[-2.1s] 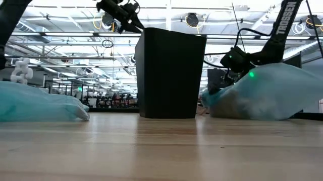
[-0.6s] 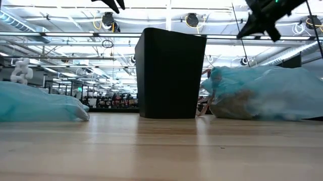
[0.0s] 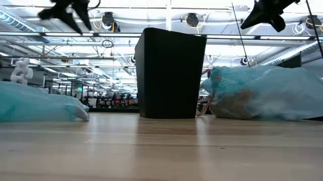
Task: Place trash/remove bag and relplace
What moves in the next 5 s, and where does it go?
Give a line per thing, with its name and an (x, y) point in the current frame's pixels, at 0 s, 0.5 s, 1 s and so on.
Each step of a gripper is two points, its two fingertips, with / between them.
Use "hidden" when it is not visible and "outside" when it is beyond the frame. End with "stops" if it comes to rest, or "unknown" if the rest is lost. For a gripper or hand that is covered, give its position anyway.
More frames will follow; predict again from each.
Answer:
empty blue trash bag: (35, 104) (35, 104) (35, 104) (35, 104) (35, 105) (43, 105) (61, 84) (86, 45) (115, 20) (141, 6) (159, 9)
robot's left gripper: (86, 34)/(94, 30) (95, 55)/(105, 46) (93, 61)/(108, 47) (61, 68)/(80, 59) (27, 91)/(48, 93) (3, 130)/(32, 123) (102, 59)/(102, 59) outside outside outside outside
robot's right gripper: (241, 28)/(241, 28) (241, 28)/(241, 28) (241, 28)/(241, 28) (240, 28)/(240, 28) (239, 30)/(239, 30) (239, 30)/(239, 30) (235, 28)/(235, 28) (231, 24)/(231, 24) (224, 29)/(224, 29) (222, 30)/(222, 30) (227, 20)/(227, 20)

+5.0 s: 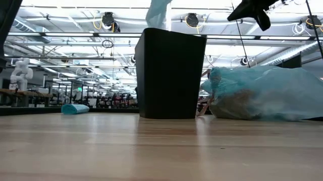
empty blue trash bag: (159, 9) (161, 14) (162, 18) (160, 21) (156, 22) (160, 24) (166, 25) (173, 26) (180, 28) (180, 31) (181, 32)
robot's left gripper: outside outside outside outside outside outside outside outside (186, 7)/(186, 7) (168, 22)/(168, 22) (178, 3)/(178, 2)
robot's right gripper: (227, 20)/(227, 20) (229, 17)/(229, 17) (229, 17)/(229, 17) (211, 2)/(211, 2) (170, 22)/(170, 22) (177, 26)/(177, 26) outside outside outside outside outside

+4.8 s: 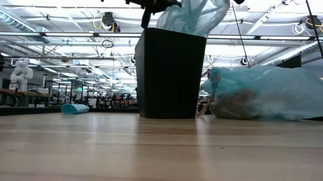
empty blue trash bag: (183, 31) (178, 32) (176, 33) (175, 32) (179, 31) (170, 30) (166, 29) (164, 29) stops
robot's left gripper: (180, 7)/(180, 7) (166, 13)/(166, 12) (160, 26)/(162, 20) (148, 1)/outside (142, 22)/(142, 15) (125, 11)/(126, 4) outside outside (138, 3)/(136, 1) (143, 7)/(143, 6) (132, 11)/(132, 11)
robot's right gripper: outside outside outside (181, 4)/(181, 4) (186, 23)/(186, 23) outside outside outside outside outside outside

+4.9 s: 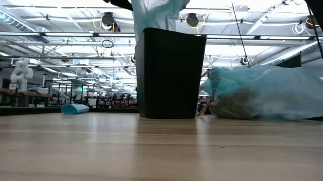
empty blue trash bag: (160, 30) (169, 31) (168, 35) (168, 37) (171, 35) (171, 35) (170, 35) (169, 35) (167, 39) (164, 42) (168, 46)
robot's left gripper: (136, 10)/(136, 10) (125, 6)/(125, 6) (123, 8)/(123, 8) (116, 21)/(116, 20) (122, 20)/(123, 17) (118, 9)/(120, 3) outside outside (138, 9)/outside (116, 37)/(122, 31) (117, 43)/(124, 40)
robot's right gripper: outside (182, 26)/(182, 26) (184, 5)/(184, 5) (191, 10)/(191, 10) (188, 6)/(188, 6) (184, 3)/(184, 3) outside outside (176, 12)/(176, 12) (173, 31)/(173, 31) (180, 45)/(180, 45)

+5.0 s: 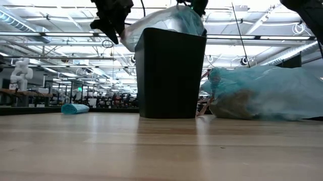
black trash bin: (170, 73) (169, 73) (169, 73) (169, 73) (169, 73) (169, 73) (168, 73) (165, 73) (162, 72) stops
robot's left gripper: (117, 43)/(124, 40) (120, 55)/(126, 51) (121, 39)/(127, 34) (129, 25)/(135, 20) (131, 39)/(136, 37) (128, 44)/(132, 41) (131, 45)/(134, 42) (132, 59)/(135, 56) (130, 45)/(132, 41) (128, 44)/(131, 41) (133, 27)/(136, 20)
robot's right gripper: (180, 45)/(180, 45) (185, 52)/(185, 52) (188, 39)/(188, 39) (181, 23)/(181, 23) (179, 34)/(179, 34) (174, 41)/(174, 41) (170, 35)/(170, 35) (174, 39)/(174, 39) (171, 37)/(171, 37) (168, 33)/(168, 33) (173, 22)/(173, 22)

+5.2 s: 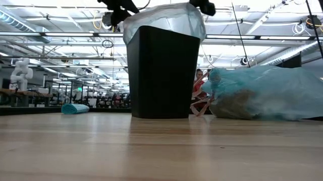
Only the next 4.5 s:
empty blue trash bag: (164, 44) (163, 48) (163, 51) (162, 54) (161, 56) (161, 57) (161, 55) (160, 55) (159, 54) (157, 51)
robot's left gripper: (136, 22)/(138, 13) (146, 21)/(147, 9) (132, 28)/(134, 15) (121, 37)/(124, 27) (115, 56)/(116, 49) (121, 54)/(122, 48) (120, 41)/(121, 35) (119, 50)/(120, 46) stops
robot's right gripper: (185, 12)/(185, 12) (201, 14)/(201, 14) (203, 8)/(203, 8) (195, 38)/(195, 38) (183, 38)/(183, 38) (186, 35)/(186, 35) (194, 7)/(194, 7) (210, 38)/(210, 38) (186, 12)/(186, 12) (188, 12)/(188, 12)

